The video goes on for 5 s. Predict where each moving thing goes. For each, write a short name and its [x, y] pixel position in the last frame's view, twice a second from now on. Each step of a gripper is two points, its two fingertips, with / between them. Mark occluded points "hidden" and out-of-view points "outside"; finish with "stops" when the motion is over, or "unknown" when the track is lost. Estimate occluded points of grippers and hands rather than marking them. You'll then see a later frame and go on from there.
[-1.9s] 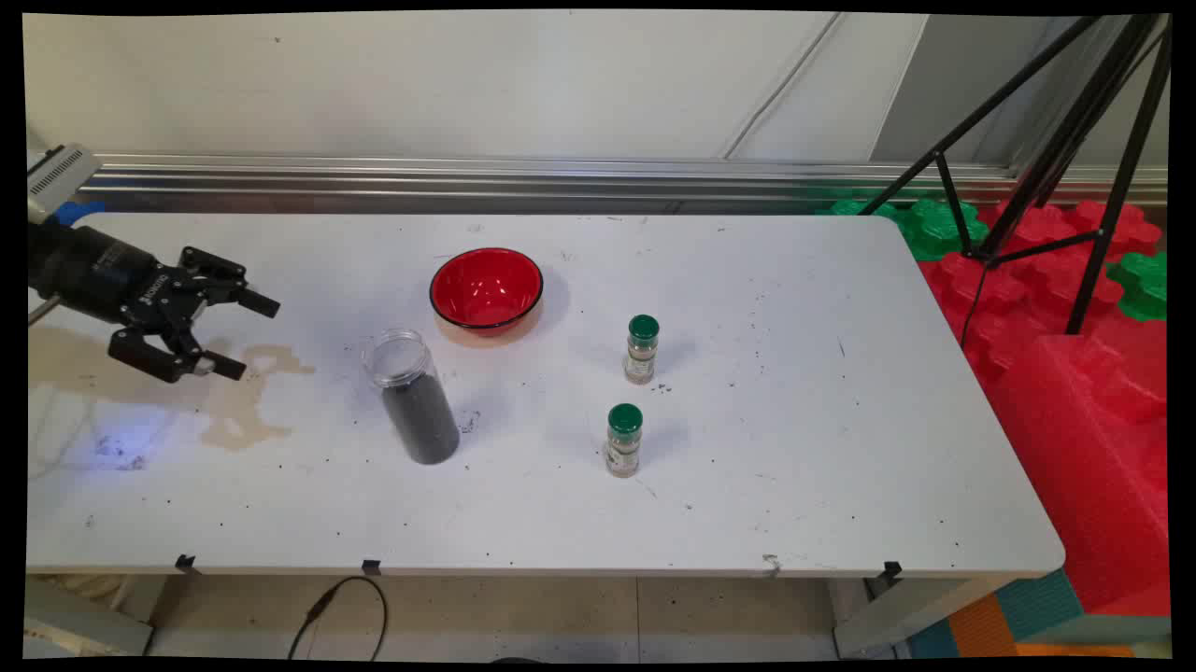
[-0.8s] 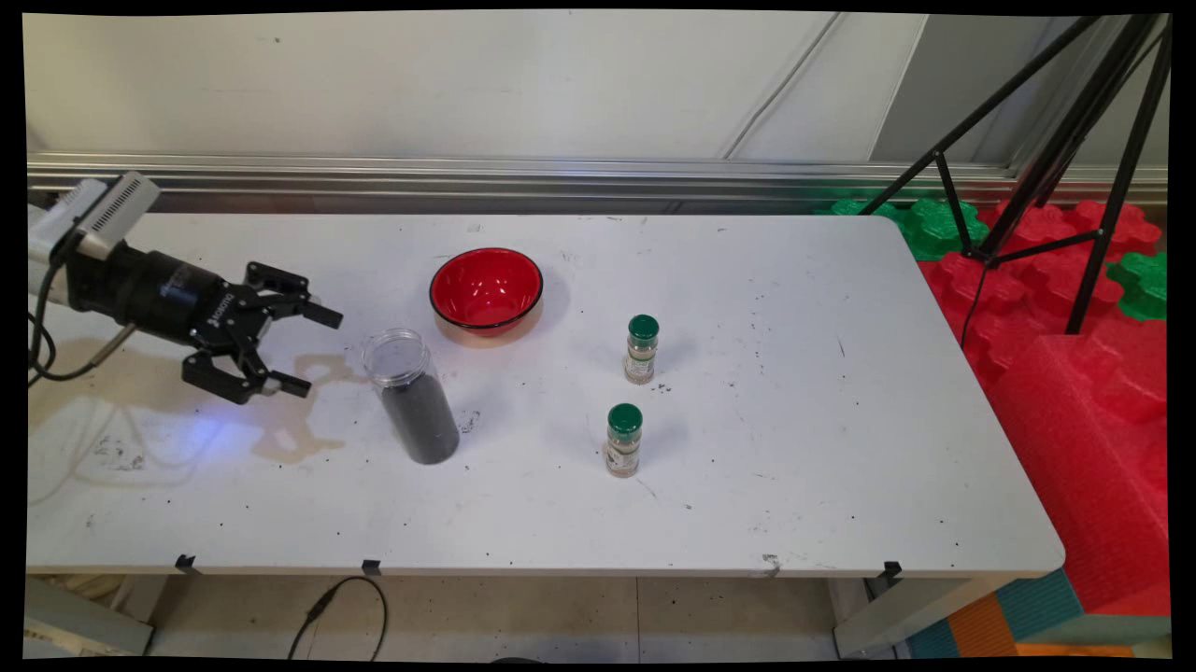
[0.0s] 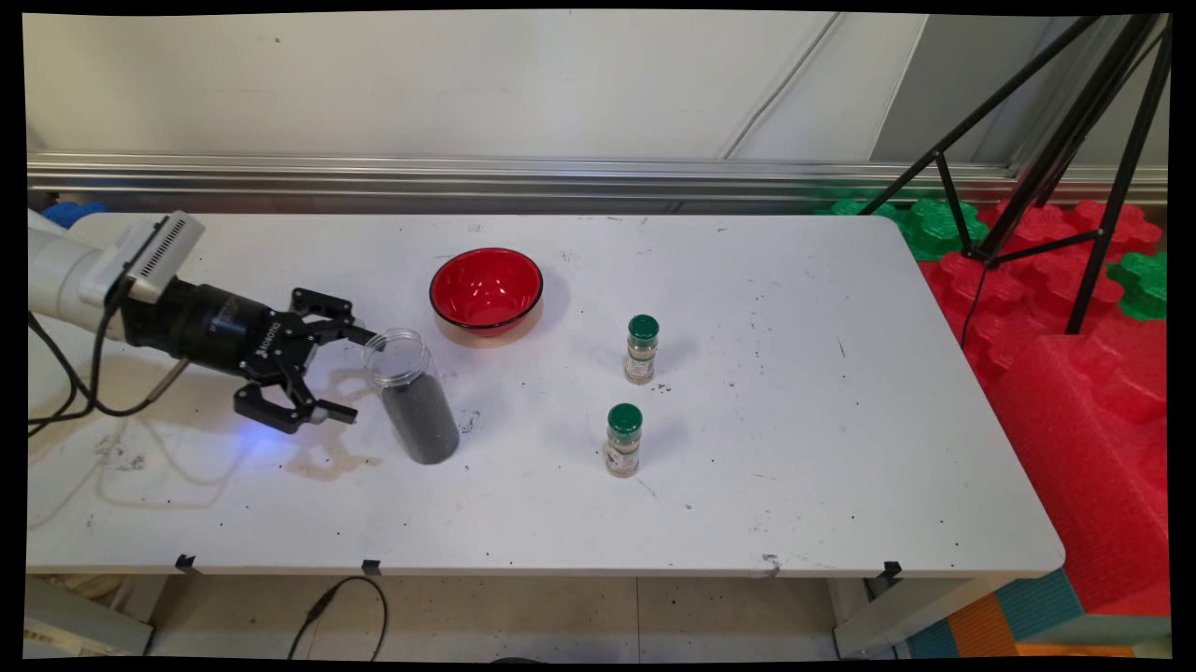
clear bottle of black granules: [415, 399] [415, 399] [415, 399] [417, 394] [420, 382] [417, 333] [413, 285] [410, 236] [407, 187] [406, 149] [410, 122]
black two-finger gripper: [383, 345]/[355, 416] [411, 347]/[388, 416] [427, 347]/[407, 414] [433, 349]/[417, 406] [429, 342]/[424, 389] [422, 292]/[419, 339] [416, 242]/[414, 289] [412, 194]/[410, 239] [414, 150]/[405, 188] [413, 112]/[405, 146] [416, 88]/[414, 122]

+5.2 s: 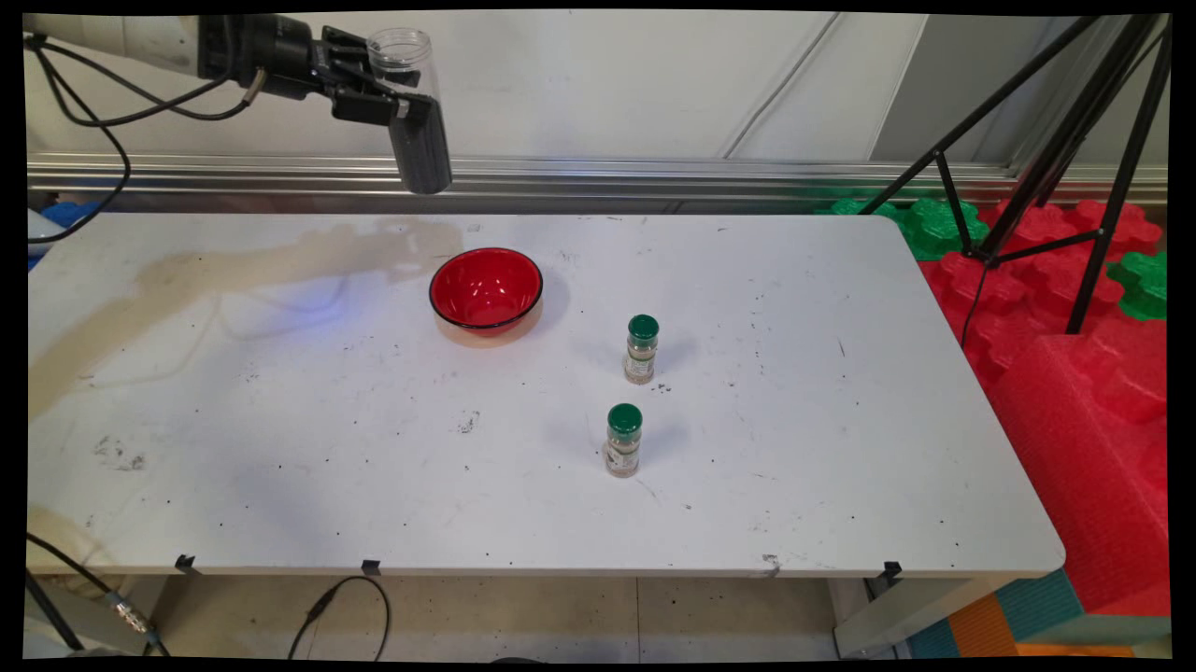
clear bottle of black granules: [413, 112] [425, 107] [443, 113] [463, 124] [477, 135] [485, 141] stops
black two-finger gripper: [419, 80]/[419, 114] [431, 77]/[433, 110] [450, 83]/[451, 119] [473, 92]/[468, 133] [491, 102]/[479, 146] [500, 113]/[488, 154] [504, 118]/[495, 158] [506, 121]/[499, 163] stops

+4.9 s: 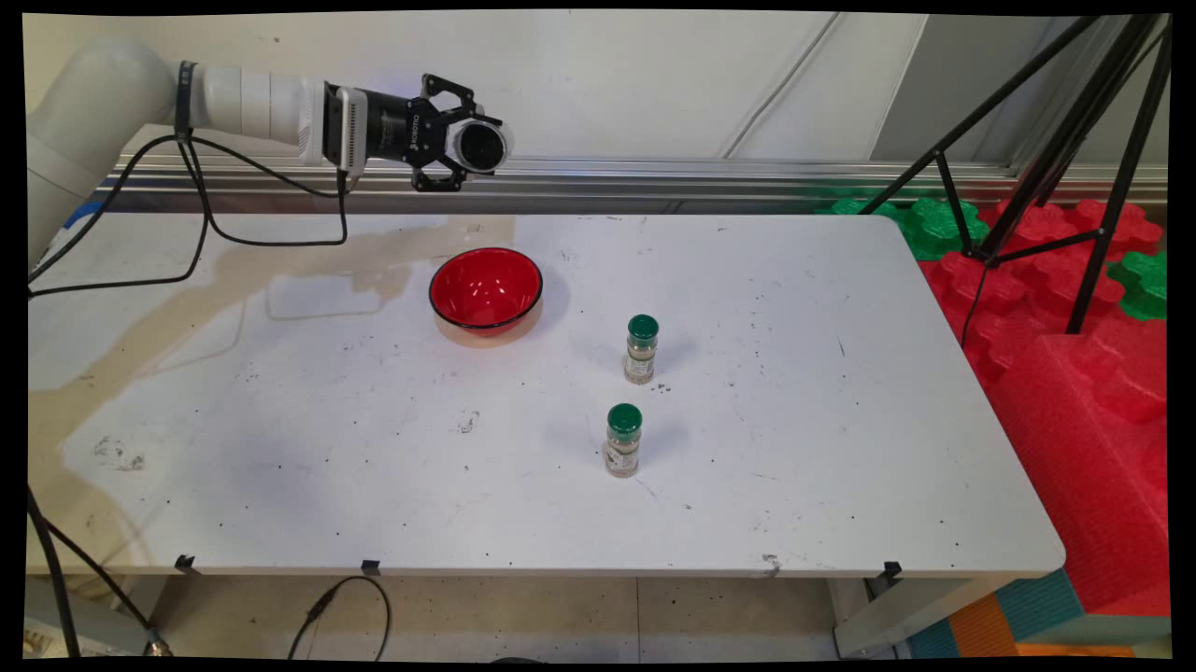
black two-finger gripper: [501, 125]/[495, 170] [501, 127]/[495, 166] [502, 130]/[497, 166] [503, 133]/[497, 165] [503, 136]/[497, 164] [503, 141]/[497, 164] [505, 144]/[497, 165] [504, 146]/[497, 166] [503, 150]/[495, 168] stops

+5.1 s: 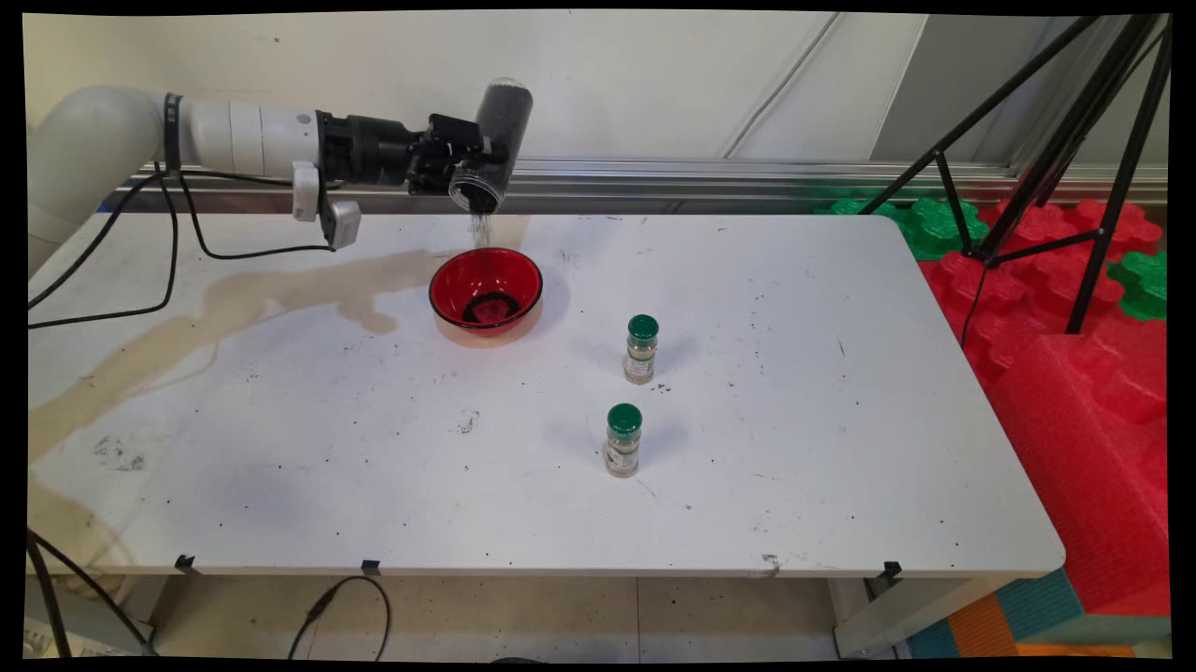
black two-finger gripper: [506, 157]/[499, 174] [507, 159]/[499, 174] [508, 159]/[501, 174] [508, 160]/[501, 175] [509, 161]/[502, 175] [510, 160]/[503, 175] [510, 159]/[503, 172] [505, 153]/[498, 170] [502, 150]/[493, 173] [496, 145]/[487, 177] [490, 140]/[479, 179]

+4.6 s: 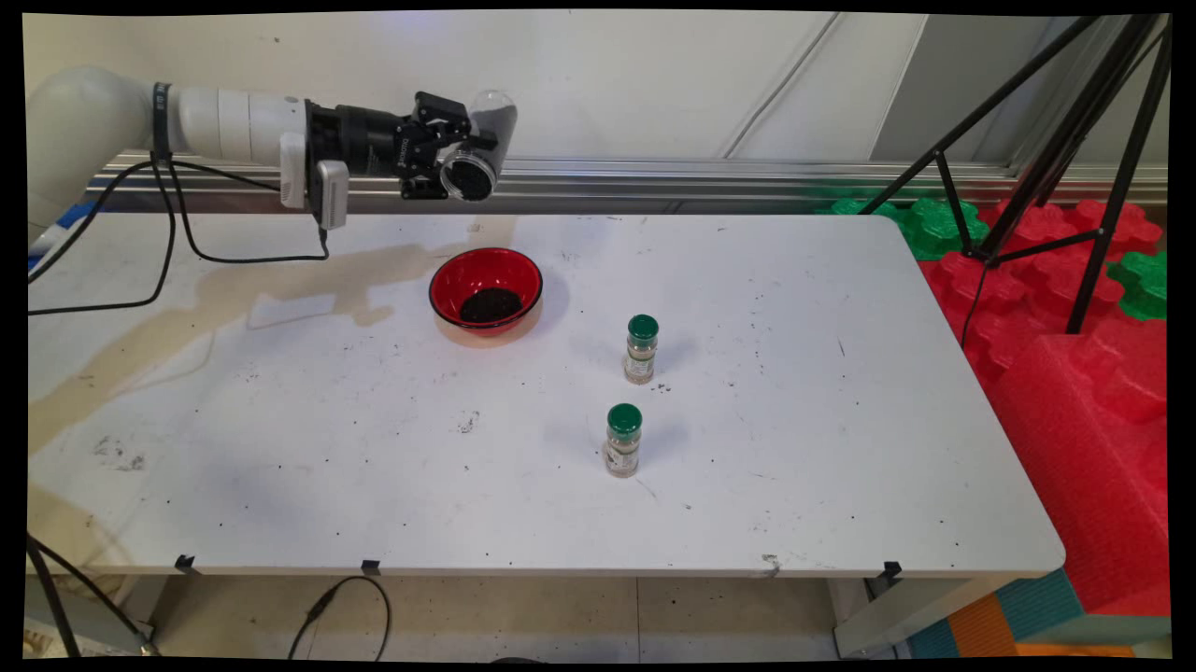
clear bottle of black granules: [480, 146] [470, 149] [463, 153] [459, 144] [454, 140] [452, 141] [450, 141] [450, 156] [455, 197] [459, 238] [467, 284]
black two-finger gripper: [495, 144]/[486, 177] [488, 139]/[477, 179] [482, 129]/[469, 175] [476, 115]/[469, 166] [469, 108]/[462, 157] [466, 107]/[460, 150] [463, 105]/[459, 144] [463, 117]/[459, 154] [467, 156]/[463, 197] [471, 195]/[467, 240] [476, 240]/[470, 288]

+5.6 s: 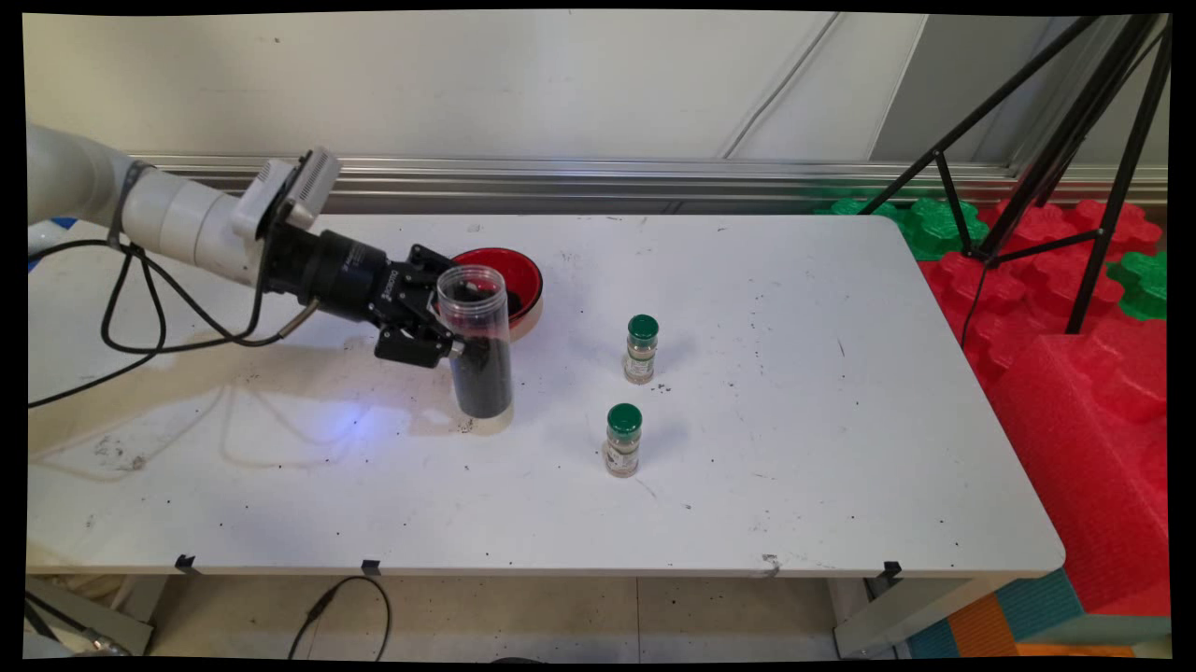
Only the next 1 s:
clear bottle of black granules: [478, 343] [476, 361] [475, 368]
black two-finger gripper: [482, 302]/[471, 353] [488, 320]/[475, 368] [484, 327]/[473, 375]

